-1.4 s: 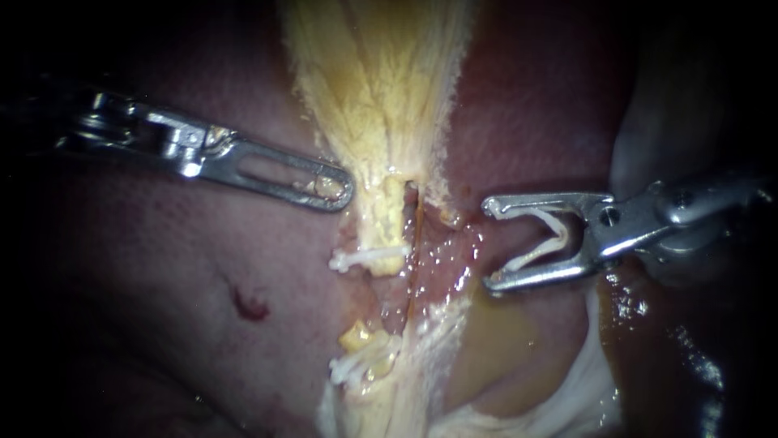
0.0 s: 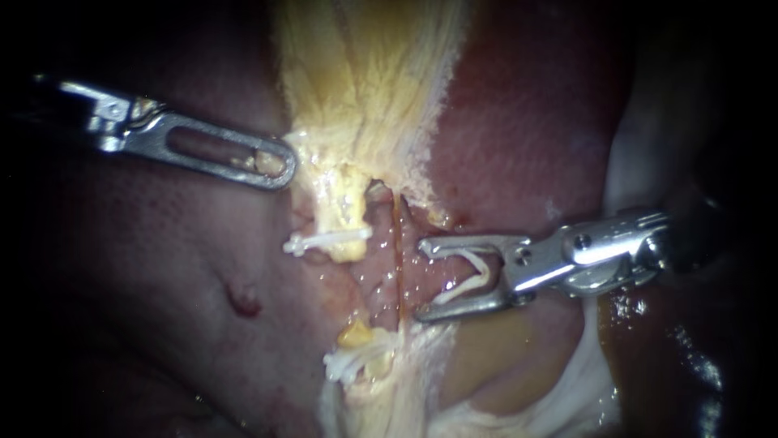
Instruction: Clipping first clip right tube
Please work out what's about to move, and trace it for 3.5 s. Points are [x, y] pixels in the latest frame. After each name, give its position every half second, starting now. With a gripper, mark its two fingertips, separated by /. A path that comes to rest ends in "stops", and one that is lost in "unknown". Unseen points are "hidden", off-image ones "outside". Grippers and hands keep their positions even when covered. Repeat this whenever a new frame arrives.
white open surgical clip: [463, 275] [432, 286] [418, 299] [411, 312] [413, 318] [415, 325] [414, 323] [411, 320]
right gripper: [422, 246]/[416, 316] [391, 263]/[387, 329] [376, 277]/[376, 343] [366, 290]/[370, 355] [365, 301]/[373, 361] [365, 311]/[375, 366] [364, 315]/[372, 353] [362, 318]/[368, 336]

